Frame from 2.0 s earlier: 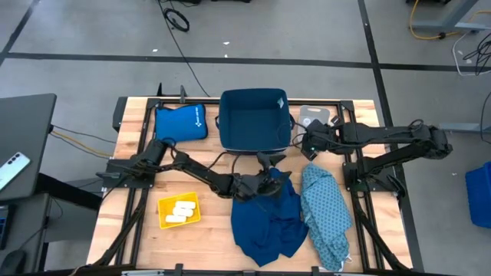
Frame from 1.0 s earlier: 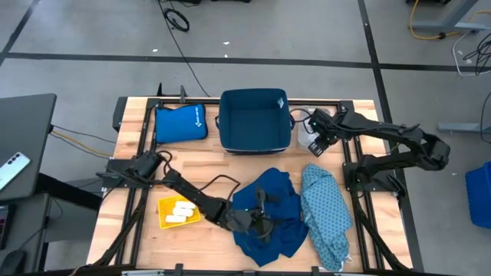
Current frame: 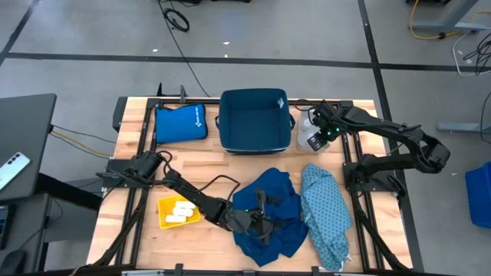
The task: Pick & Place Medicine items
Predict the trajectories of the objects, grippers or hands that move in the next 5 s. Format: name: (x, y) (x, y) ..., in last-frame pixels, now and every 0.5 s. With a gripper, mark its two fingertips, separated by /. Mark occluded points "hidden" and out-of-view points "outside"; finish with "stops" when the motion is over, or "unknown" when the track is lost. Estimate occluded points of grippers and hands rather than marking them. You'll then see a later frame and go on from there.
robot's left gripper: (285, 200)/(287, 221) (285, 201)/(286, 221) (274, 192)/(276, 211) (231, 188)/(231, 211) (207, 177)/(210, 199) (207, 174)/(211, 195) (218, 178)/(218, 199) (226, 179)/(225, 200) stops
robot's right gripper: (317, 141)/(321, 138) (315, 142)/(324, 136) (313, 130)/(320, 126) (285, 131)/(289, 123) (263, 164)/(266, 154) (267, 177)/(269, 168) (275, 194)/(275, 184) (284, 197)/(284, 187) (271, 198)/(268, 188) (273, 202)/(270, 192) (288, 192)/(291, 182)

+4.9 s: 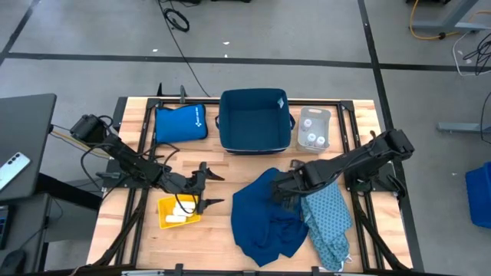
robot's right gripper: (285, 193)/(287, 183) (281, 193)/(285, 186) (273, 195)/(276, 191) (273, 197)/(275, 195) (261, 189)/(261, 189) (263, 181)/(264, 180) (266, 190)/(266, 184) (270, 191)/(270, 177) (257, 187)/(255, 173) (252, 194)/(249, 182) (254, 199)/(250, 189)

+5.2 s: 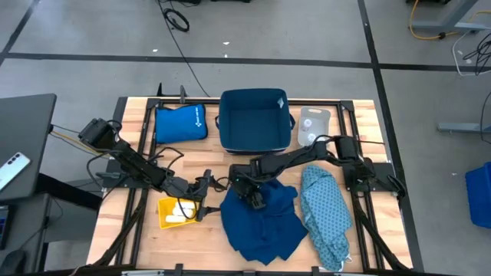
dark blue garment: (262, 218) (260, 213) (257, 208) (255, 205) (260, 205) (263, 202) (264, 199) (265, 196) stops
robot's left gripper: (229, 188)/(226, 208) (228, 188)/(226, 208) (229, 193)/(225, 213) (231, 201)/(225, 221) (239, 205)/(236, 223) (249, 209)/(244, 226) (250, 209)/(245, 227) (250, 208)/(245, 226) (251, 210)/(245, 228) (252, 209)/(247, 227) (234, 206)/(228, 227)
robot's right gripper: (251, 205)/(247, 196) (243, 183)/(241, 174) (247, 197)/(246, 185) (258, 248)/(255, 235) (257, 254)/(255, 242) (254, 229)/(253, 219) (252, 216)/(252, 209) (249, 206)/(247, 197) (247, 205)/(247, 204) (246, 200)/(246, 199) (249, 184)/(249, 183)

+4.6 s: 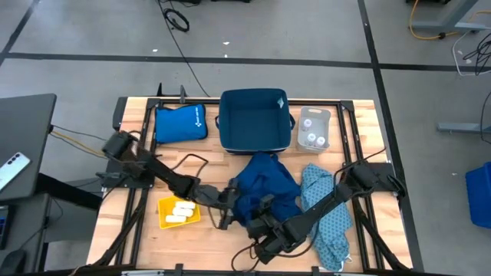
dark blue garment: (266, 193) (261, 196) (259, 198) (260, 199) (260, 199) (260, 199) (258, 197) (255, 195) (253, 195) (254, 192) (253, 191)
robot's left gripper: (251, 207)/(245, 227) (231, 203)/(226, 224) (231, 198)/(228, 218) (241, 204)/(237, 221) (248, 208)/(243, 225) (248, 207)/(243, 224) (248, 208)/(242, 224) (248, 208)/(242, 224) (247, 208)/(242, 225) (247, 207)/(242, 223) (247, 209)/(245, 216)
robot's right gripper: (246, 198)/(247, 197) (249, 182)/(249, 181) (246, 190)/(246, 189) (258, 219)/(259, 211) (281, 242)/(281, 233) (289, 242)/(289, 233) (284, 215)/(286, 208) (262, 202)/(263, 197) (242, 211)/(239, 207) (235, 204)/(233, 199) (230, 204)/(230, 204)

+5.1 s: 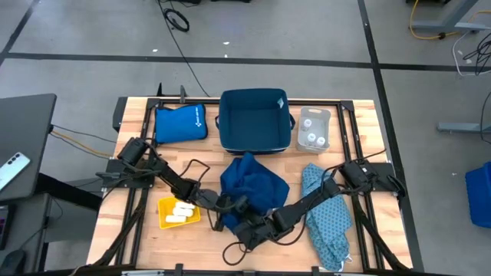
dark blue garment: (252, 191) (250, 186) (239, 183) (239, 181) (244, 185) (247, 188) (247, 190) stops
robot's left gripper: (247, 209)/(245, 216) (247, 202)/(244, 217) (231, 195)/(227, 218) (220, 184)/(222, 203) (219, 177)/(223, 194) (222, 186)/(223, 204) (218, 175)/(220, 194) (224, 163)/(227, 181) (226, 171)/(227, 190) (217, 192)/(214, 214) (212, 194)/(210, 217)
robot's right gripper: (231, 203)/(230, 203) (234, 191)/(234, 191) (242, 173)/(242, 173) (243, 170)/(243, 170) (240, 194)/(240, 191) (242, 215)/(242, 206) (238, 237)/(236, 225) (232, 207)/(232, 195) (245, 182)/(246, 173) (255, 179)/(257, 170) (246, 174)/(247, 168)

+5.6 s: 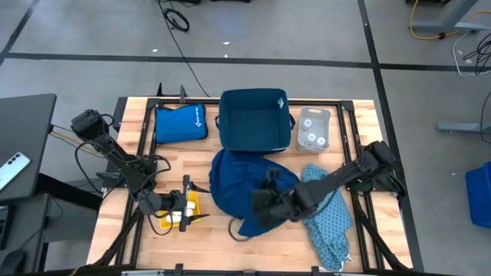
dark blue garment: (252, 190) (252, 190) (252, 190) (252, 190) (252, 190) (251, 189) (247, 180) (245, 180) (246, 184) stops
light blue patterned gown: (326, 215) (326, 215) (326, 215) (326, 215) (326, 215) (326, 215) (326, 215) (326, 215) (326, 215) (333, 215) (338, 215)
robot's right gripper: (253, 190)/(254, 184) (265, 240)/(263, 234) (269, 237)/(269, 223) (271, 253)/(273, 240) (275, 231)/(276, 221) (272, 209)/(270, 204) (255, 190)/(255, 186) (247, 193)/(247, 188) (262, 216)/(264, 208) (299, 225)/(303, 216) (320, 224)/(324, 214)

